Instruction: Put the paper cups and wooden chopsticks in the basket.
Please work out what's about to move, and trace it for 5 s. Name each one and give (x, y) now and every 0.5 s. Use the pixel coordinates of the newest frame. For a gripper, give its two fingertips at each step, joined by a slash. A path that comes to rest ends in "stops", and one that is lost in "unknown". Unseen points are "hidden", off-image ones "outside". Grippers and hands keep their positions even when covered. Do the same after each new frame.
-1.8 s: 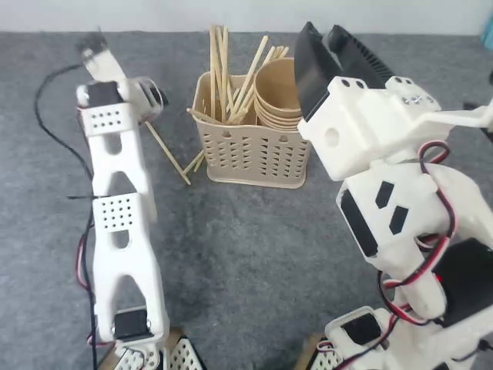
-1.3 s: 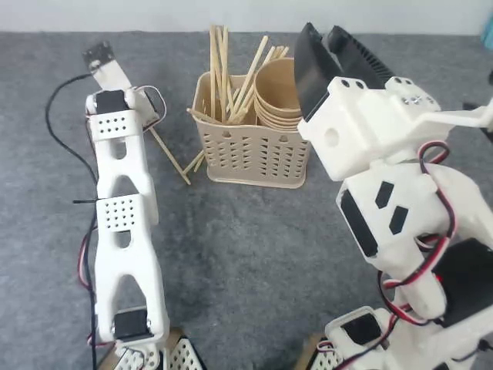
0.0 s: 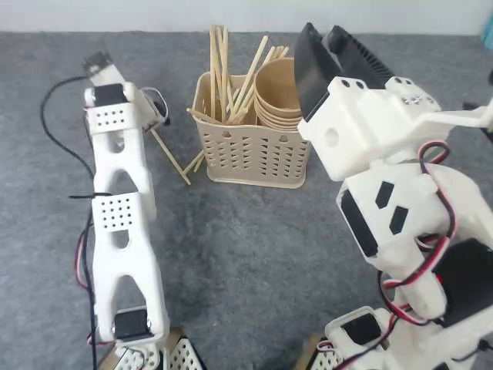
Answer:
wooden chopstick: (157, 138) (157, 138) (157, 138) (157, 138) (157, 138) (156, 138) (153, 137) (150, 136) (165, 120) (153, 114) (132, 83)
left gripper: (132, 133)/(159, 120) (137, 133)/(153, 126) (139, 130)/(153, 123) (137, 130)/(153, 122) (136, 130)/(153, 120) (135, 129)/(152, 119) (136, 124)/(147, 118) (138, 119)/(143, 117) (153, 98)/(159, 97) (142, 83)/(148, 82) (120, 54)/(127, 52)
right gripper: (309, 22)/(336, 25) (309, 22)/(336, 25) (309, 22)/(336, 25) (267, 37)/(294, 37) (224, 52)/(252, 48) (190, 63)/(219, 57) stops

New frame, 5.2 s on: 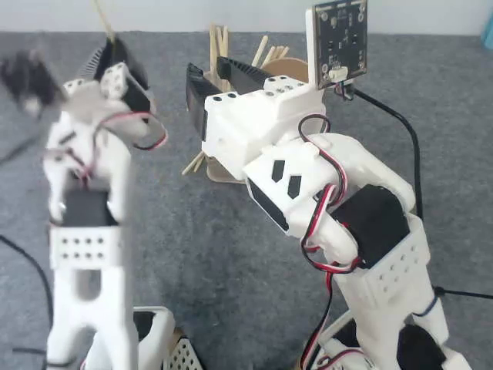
beige perforated basket: (255, 132) (255, 132) (255, 132) (255, 132) (255, 132) (269, 132) (295, 134) (308, 137) stops
stack of brown paper cups: (287, 95) (287, 95) (287, 95) (287, 95) (287, 95) (303, 97) (331, 102) (344, 106) stops
bunch of wooden chopsticks: (236, 87) (236, 87) (236, 87) (236, 87) (236, 87) (249, 88) (275, 91) (288, 93) stops
wooden chopstick: (122, 62) (154, 23) (198, 52) (212, 78) (215, 83) (228, 84) (253, 86) (265, 89) stops
wooden chopstick: (220, 126) (220, 126) (220, 126) (220, 126) (220, 126) (220, 126) (220, 126) hidden (219, 128) (214, 132) (202, 111)
wooden chopstick: (221, 133) (221, 133) (221, 133) (221, 133) (221, 133) (223, 137) (224, 138) hidden (226, 139) (232, 139) (234, 140)
left gripper: (109, 39)/(116, 36) (134, 0)/(143, 0) (181, 11)/(189, 9) (106, 23)/(117, 21) (146, 89)/(159, 87) (195, 126)/(213, 127) (218, 133)/(236, 136) (220, 128)/(238, 131) (208, 127)/(224, 128) (211, 130)/(218, 131) (200, 112)/(206, 113)

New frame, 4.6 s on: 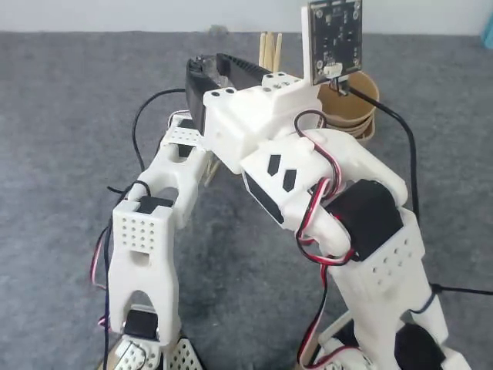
wooden chopstick: (213, 133) (200, 106) (186, 79) (207, 54) (264, 51) (267, 68) (259, 86) stops
left gripper: (211, 130)/(216, 131) (197, 108)/(203, 108) (183, 85)/(190, 85) (205, 52)/(212, 51) (260, 27)/(268, 27) (264, 28)/(282, 32) (246, 43)/(275, 50) (203, 91)/(234, 89) (209, 146)/(235, 141) (214, 144)/(234, 141) (220, 142)/(232, 141)
right gripper: (189, 59)/(217, 53) (190, 56)/(219, 50) (192, 53)/(221, 48) (240, 17)/(270, 15) (281, 3)/(309, 2) (290, 0)/(317, 0) (290, 0)/(317, 0) (289, 0)/(316, 0) stops

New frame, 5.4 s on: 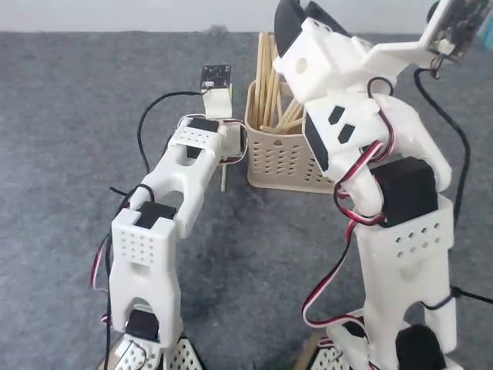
wooden chopstick: (227, 137) (195, 108) (175, 62) (208, 56) (254, 60) (251, 68) (257, 106) stops
left gripper: (224, 141)/(230, 141) (190, 98)/(196, 97) (164, 38)/(171, 35) (199, 37)/(206, 36) (249, 52)/(256, 52) (243, 48)/(255, 50) (238, 51)/(271, 60) (180, 36)/(209, 33) (110, 82)/(117, 80) (70, 149)/(77, 147) (114, 190)/(120, 189)
right gripper: (285, 0)/(312, 1) (283, 0)/(309, 2) (272, 2)/(295, 11) (269, 3)/(292, 12) (267, 3)/(290, 12) (267, 3)/(290, 12) (267, 3)/(291, 12) (268, 9)/(294, 14) (287, 87)/(308, 86) (315, 189)/(324, 188) (333, 220)/(340, 218)

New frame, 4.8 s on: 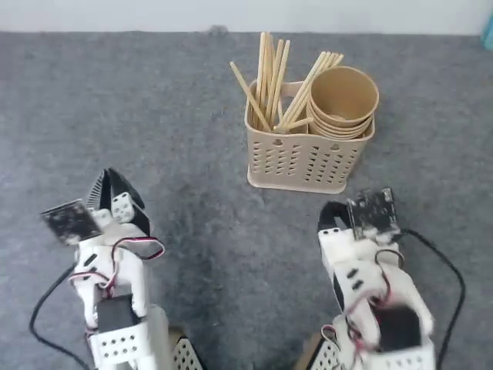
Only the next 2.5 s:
left gripper: (105, 170)/(111, 168) (127, 222)/(133, 220) (136, 243)/(142, 242) (140, 243)/(147, 242) (150, 243)/(157, 242) (156, 242)/(163, 242)
right gripper: (325, 204)/(332, 202) (345, 243)/(351, 242) (352, 259)/(359, 259) stops

